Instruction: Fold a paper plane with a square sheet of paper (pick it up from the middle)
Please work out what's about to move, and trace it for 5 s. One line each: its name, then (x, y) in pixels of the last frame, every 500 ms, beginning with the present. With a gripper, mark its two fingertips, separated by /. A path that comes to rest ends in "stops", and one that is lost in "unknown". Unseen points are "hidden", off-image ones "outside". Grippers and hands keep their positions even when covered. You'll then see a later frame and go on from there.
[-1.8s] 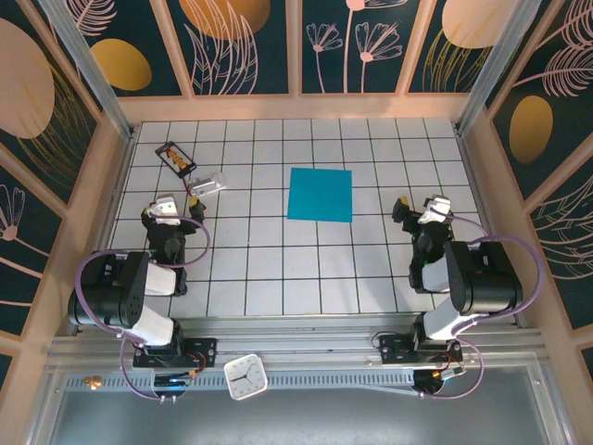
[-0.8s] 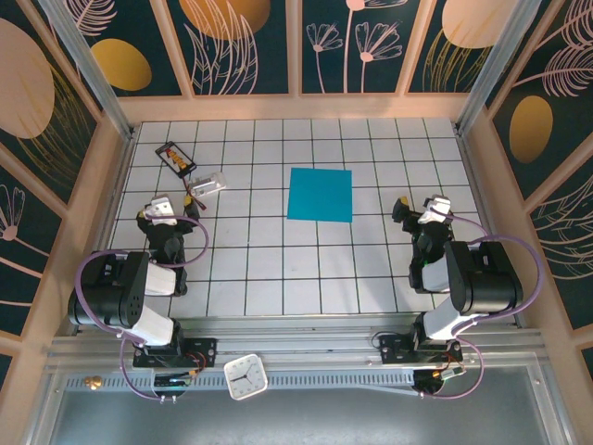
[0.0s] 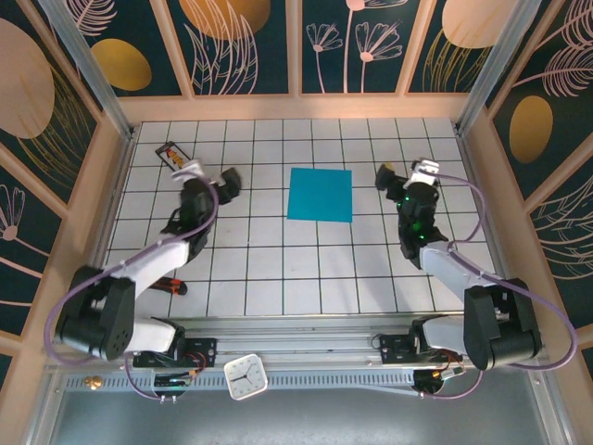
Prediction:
teal square paper sheet: (320, 195) (320, 195) (317, 198) (307, 211) (301, 218) (301, 218) (301, 218) (301, 218) (301, 219) (306, 223) (313, 229)
robot's left gripper: (200, 183)/(228, 171) (297, 185)/(327, 184) (297, 198)/(326, 204) (276, 220)/(304, 228) (287, 210)/(317, 215) (290, 209)/(319, 217) (289, 212)/(317, 221) (290, 214)/(317, 221) (294, 215)/(314, 220) (326, 211)/(332, 210) (310, 226)/(315, 223)
robot's right gripper: (390, 165)/(421, 174) (391, 189)/(419, 200) (388, 194)/(415, 205) (386, 196)/(412, 208) (378, 197)/(404, 208) (378, 198)/(404, 209) (378, 201)/(404, 211) (378, 201)/(404, 211) (378, 201)/(404, 211) (378, 198)/(404, 208) (342, 208)/(361, 212)

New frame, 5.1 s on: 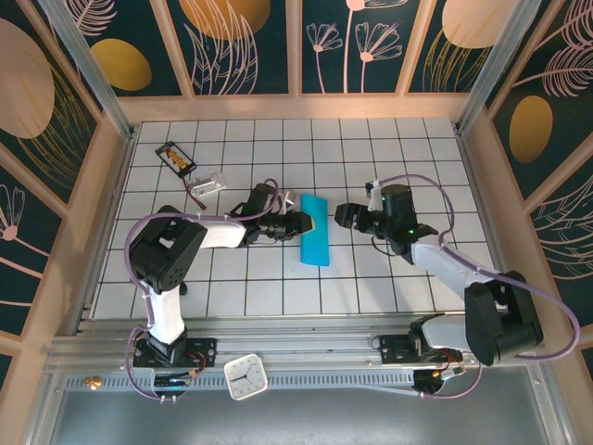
robot's left gripper: (308, 229)/(314, 226) (303, 236)/(310, 234) (303, 236)/(311, 233) (293, 234)/(307, 229) (293, 235)/(302, 232) stops
robot's right gripper: (337, 212)/(354, 215) (324, 228)/(332, 230) (319, 236)/(323, 237) (321, 237)/(323, 238) (320, 237)/(323, 237) (318, 229)/(323, 231) (330, 223)/(336, 225) (330, 224)/(335, 225) (331, 225)/(333, 226) stops

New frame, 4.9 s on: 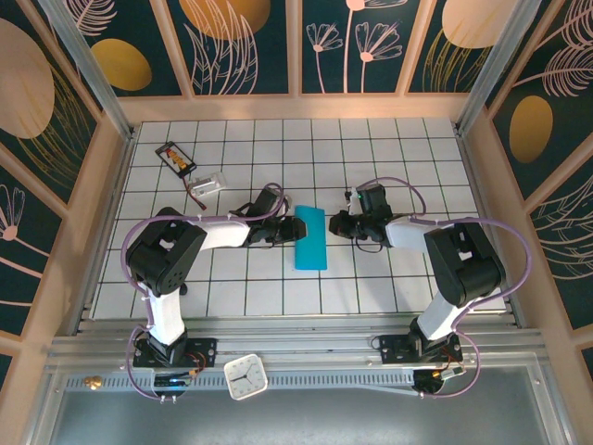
robot's right gripper: (329, 227)/(330, 227) (328, 229)/(328, 229) (323, 232)/(323, 232) stops

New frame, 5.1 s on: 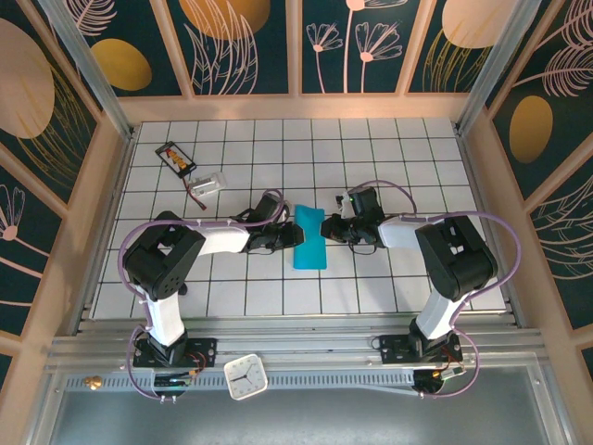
robot's left gripper: (295, 241)/(302, 239) (296, 241)/(301, 240) (295, 241)/(303, 239) (296, 242)/(309, 239) (298, 245)/(306, 244) (299, 246)/(305, 244) (299, 246)/(305, 244) (298, 245)/(310, 243) (305, 228)/(311, 227) (301, 237)/(302, 237) (300, 229)/(303, 229)

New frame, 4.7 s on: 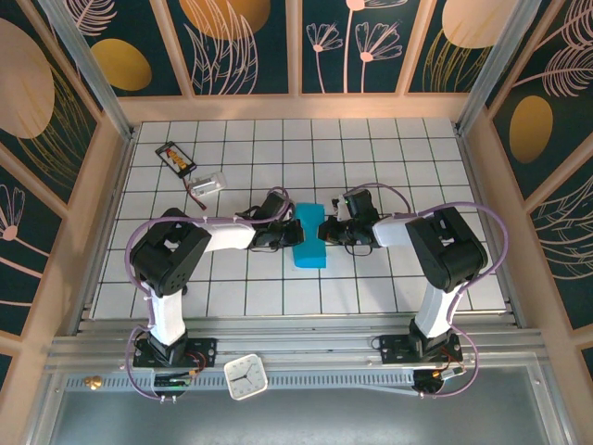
robot's left gripper: (299, 237)/(300, 237) (302, 217)/(304, 217) (297, 221)/(299, 220) (304, 207)/(306, 206) (296, 212)/(297, 211) (293, 224)/(295, 223) (298, 247)/(298, 247) (293, 252)/(295, 252) (297, 258)/(299, 258) (295, 259)/(299, 258) (294, 266)/(294, 266)

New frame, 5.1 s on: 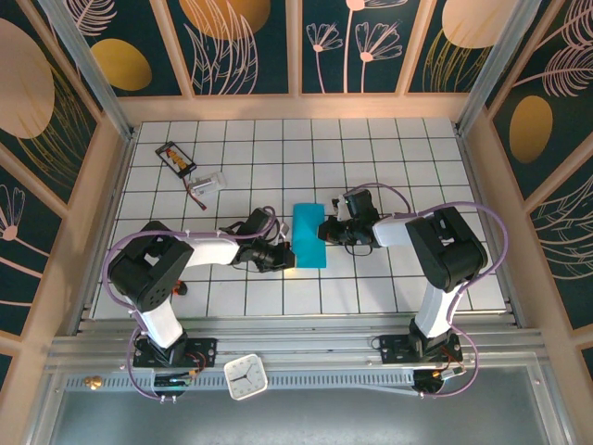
robot's left gripper: (294, 265)/(294, 265) (305, 239)/(306, 238) (298, 229)/(298, 229) (294, 228)/(294, 228) (295, 241)/(295, 241) (293, 245)/(294, 245) (293, 245)/(293, 245) (293, 245)/(293, 245) (293, 245)/(294, 245) (293, 244)/(294, 244) (292, 240)/(292, 240)
robot's right gripper: (319, 235)/(319, 236) (319, 235)/(319, 235) (319, 235)/(319, 236) (318, 234)/(319, 235) (318, 234)/(319, 235) (318, 234)/(319, 234) (316, 226)/(316, 226) (296, 222)/(296, 222) (290, 229)/(291, 229) (291, 223)/(291, 223) (289, 217)/(290, 217)

